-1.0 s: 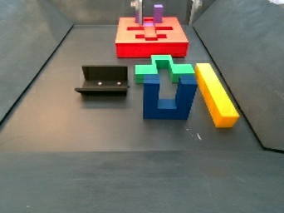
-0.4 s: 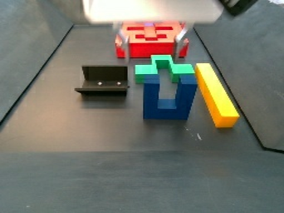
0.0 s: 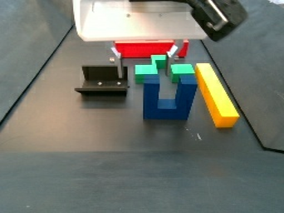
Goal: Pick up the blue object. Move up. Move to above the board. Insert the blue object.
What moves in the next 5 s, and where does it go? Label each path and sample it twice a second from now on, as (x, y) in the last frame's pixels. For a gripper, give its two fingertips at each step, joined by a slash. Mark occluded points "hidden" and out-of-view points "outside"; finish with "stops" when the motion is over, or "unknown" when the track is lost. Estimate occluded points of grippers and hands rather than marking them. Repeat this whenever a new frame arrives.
blue U-shaped block: (169, 97) (169, 97) (169, 97) (167, 97) (166, 96) (169, 94) (172, 87) (176, 59) (181, 30) (184, 1) (180, 0)
gripper: (122, 74)/(165, 74) (124, 78)/(167, 78) (124, 85)/(165, 85) (125, 88)/(165, 88) (136, 87)/(154, 87) (141, 86)/(158, 86) (142, 84)/(160, 84) (142, 80)/(160, 80) (143, 39)/(165, 39) outside outside

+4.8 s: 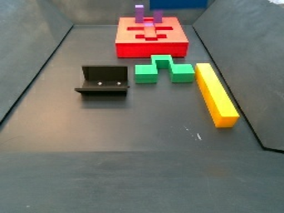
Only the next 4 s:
blue U-shaped block: (180, 0) hidden hidden hidden hidden (149, 10) (150, 16) (152, 18) (152, 22)
gripper: outside outside outside outside outside (130, 4)/(142, 3) (130, 7)/(142, 7) (133, 10)/(145, 10) (133, 13)/(145, 13)

